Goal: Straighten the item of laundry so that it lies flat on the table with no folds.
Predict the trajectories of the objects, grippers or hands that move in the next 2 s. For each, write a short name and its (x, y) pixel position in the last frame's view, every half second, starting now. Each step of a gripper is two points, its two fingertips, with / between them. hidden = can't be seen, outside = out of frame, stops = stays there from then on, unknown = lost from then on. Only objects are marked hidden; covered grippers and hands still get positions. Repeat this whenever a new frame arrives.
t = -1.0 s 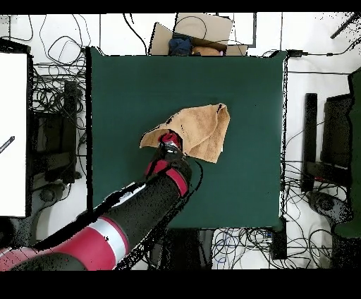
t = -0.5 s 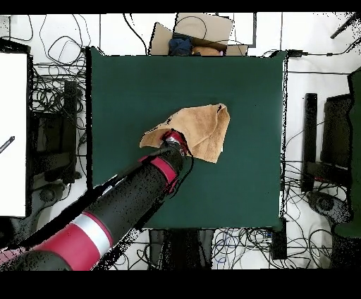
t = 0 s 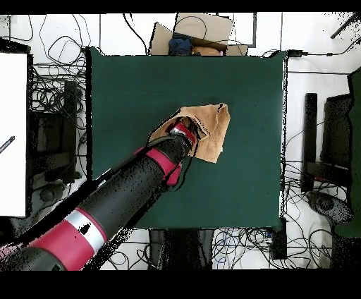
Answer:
tan towel: (194, 131) (194, 124) (194, 118) (207, 120) (211, 115)
gripper: (193, 124)/(185, 116) (197, 113)/(190, 106) (204, 105)/(197, 97) (238, 113)/(234, 104) (219, 102)/(215, 93)

